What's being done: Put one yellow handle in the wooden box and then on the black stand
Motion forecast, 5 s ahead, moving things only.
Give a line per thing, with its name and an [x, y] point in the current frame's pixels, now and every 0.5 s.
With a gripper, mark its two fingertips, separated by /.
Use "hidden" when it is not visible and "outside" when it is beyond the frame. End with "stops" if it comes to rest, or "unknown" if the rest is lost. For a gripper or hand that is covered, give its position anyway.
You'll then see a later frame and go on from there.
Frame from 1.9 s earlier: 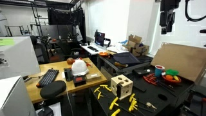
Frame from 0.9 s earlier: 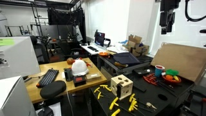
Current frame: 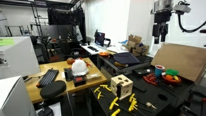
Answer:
gripper: [162, 42]/[156, 44] [157, 57]/[151, 60] [150, 72]/[144, 75] [147, 86]/[141, 90] [143, 94]/[136, 98] [141, 99]/[134, 103] [139, 102]/[132, 106] [140, 103]/[133, 107] [140, 104]/[133, 109] [139, 104]/[132, 109] [139, 106]/[132, 110]

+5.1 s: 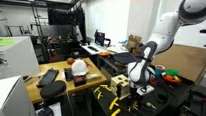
yellow T-handle hex key: [135, 107] [134, 107] [134, 108] [132, 103] [128, 92] [126, 84] [123, 76] [120, 69] [120, 70] [120, 71] [119, 73]
gripper: [139, 107]/[132, 110] [138, 109]/[133, 112] [136, 110]/[134, 111] [133, 106]/[132, 106] [131, 94]/[130, 95] [126, 83]/[125, 84] [121, 76]/[120, 76] [121, 71]/[120, 71] [121, 72]/[120, 72] [121, 73]/[120, 73] [121, 74]/[120, 74]

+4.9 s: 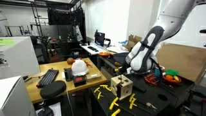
yellow T-handle hex key: [119, 72] [119, 74] [122, 79] [122, 78] stops
gripper: [120, 74]/[120, 74] [120, 75]/[119, 75] [121, 74]/[116, 75] [125, 74]/[116, 75] [125, 70]/[117, 70] [126, 66]/[117, 65] [124, 67]/[115, 63] [125, 70]/[118, 65] [125, 74]/[118, 69] [125, 75]/[118, 70] [124, 76]/[120, 73]

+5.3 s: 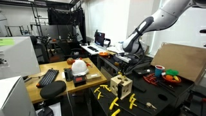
gripper: [123, 75]/[121, 74] [121, 75]/[120, 74] [122, 76]/[120, 74] [124, 77]/[122, 76] [124, 79]/[122, 78] [124, 80]/[119, 78] [128, 81]/[118, 78] [133, 79]/[122, 78] [131, 76]/[121, 77] [128, 76]/[120, 79] [126, 78]/[119, 82]

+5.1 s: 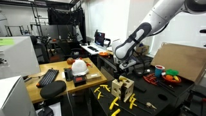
gripper: [126, 78]/[119, 82] [126, 77]/[119, 81] [128, 76]/[121, 80] [128, 76]/[121, 80] [126, 77]/[118, 81] [125, 76]/[117, 80] [126, 77]/[118, 80] [127, 79]/[119, 82] [127, 80]/[120, 82] [125, 82]/[123, 83] [124, 82]/[123, 83]

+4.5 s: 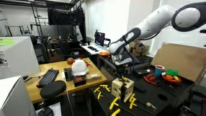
yellow T-handle hex key: [123, 81] [123, 81] [121, 78] [118, 76] [118, 73] [120, 70] [121, 64] [126, 62] [130, 62] [135, 63] [136, 64]
wooden shape-sorter box: [123, 89] [123, 89] [122, 88] [119, 86] stops
gripper: [124, 82]/[123, 83] [124, 82]/[123, 83] [121, 79]/[120, 80] [118, 77]/[116, 77] [118, 74]/[117, 74] [120, 70]/[118, 70] [120, 64]/[119, 64] [126, 61]/[125, 61] [130, 60]/[129, 60] [135, 62]/[134, 62] [137, 65]/[136, 64]

